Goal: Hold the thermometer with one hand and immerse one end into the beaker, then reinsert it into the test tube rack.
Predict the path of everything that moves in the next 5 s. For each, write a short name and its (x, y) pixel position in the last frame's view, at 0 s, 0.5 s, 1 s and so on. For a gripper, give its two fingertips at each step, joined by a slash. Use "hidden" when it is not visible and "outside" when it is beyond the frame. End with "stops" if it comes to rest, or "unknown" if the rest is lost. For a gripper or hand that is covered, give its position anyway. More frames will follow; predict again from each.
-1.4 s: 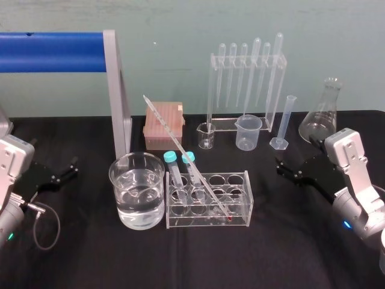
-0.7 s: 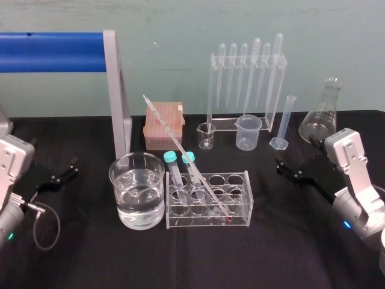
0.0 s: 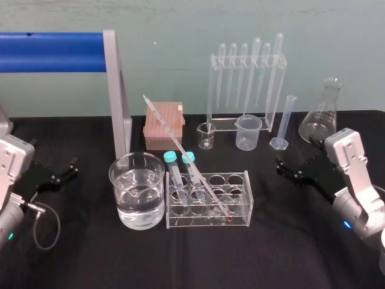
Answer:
glass thermometer with red tip: (187, 157) (187, 157) (187, 157) (187, 157) (187, 157) (187, 157) (187, 157) (187, 157) (187, 156) (188, 153) (194, 134)
robot's right gripper: (277, 154)/(309, 137) (277, 154)/(309, 137) (277, 154)/(309, 137) (261, 129)/(291, 116) (200, 153)/(220, 128) (162, 149)/(181, 122) (150, 150)/(170, 123) (152, 147)/(168, 124) (157, 140)/(164, 130) (163, 135)/(164, 133) (174, 115)/(176, 113)

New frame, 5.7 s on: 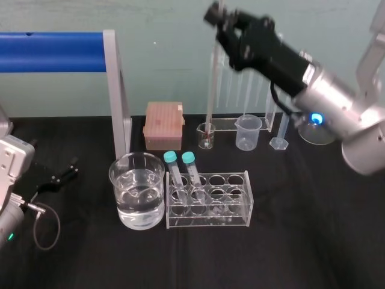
glass thermometer with red tip: (216, 50) (165, 60) (123, 76) (120, 111) (120, 132) stops
robot's right gripper: (208, 3)/(210, 1) outside (109, 44)/(110, 43) (102, 87)/(103, 85) (103, 106)/(105, 104) (105, 105)/(107, 103) (106, 104)/(108, 102) (107, 103)/(108, 101) (108, 102)/(109, 99) (106, 103)/(108, 101) (105, 104)/(106, 102)

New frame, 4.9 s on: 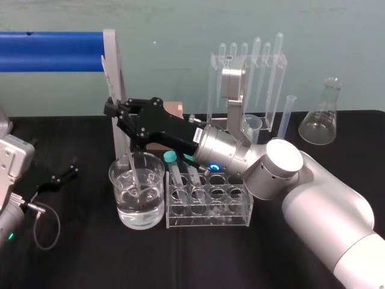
glass thermometer with red tip: (123, 132) (122, 132) (121, 132) (121, 133) (121, 134) (121, 135) (121, 136) (121, 123) (141, 64) (218, 61) (236, 106)
robot's right gripper: (105, 104)/(107, 102) (104, 105)/(106, 103) (104, 105)/(105, 102) (104, 106)/(106, 104) (104, 107)/(106, 105) (104, 108)/(106, 106) (105, 110)/(106, 108) (104, 108)/(105, 105) (123, 9)/(124, 6) (216, 29)/(218, 26) (230, 80)/(232, 78)

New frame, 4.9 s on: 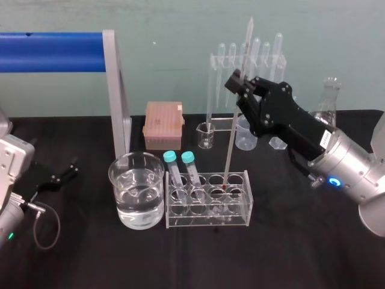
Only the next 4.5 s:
glass thermometer with red tip: (238, 103) (230, 117) (221, 129) (216, 136) (212, 142) (207, 148) (196, 152) (192, 153) stops
robot's right gripper: (230, 76)/(232, 74) (222, 90)/(223, 88) (211, 103)/(212, 101) (198, 115)/(200, 113) (193, 123)/(195, 121) (193, 123)/(195, 121) (186, 127)/(197, 114) (196, 119)/(217, 96) (268, 139)/(297, 129) (268, 146)/(297, 137)

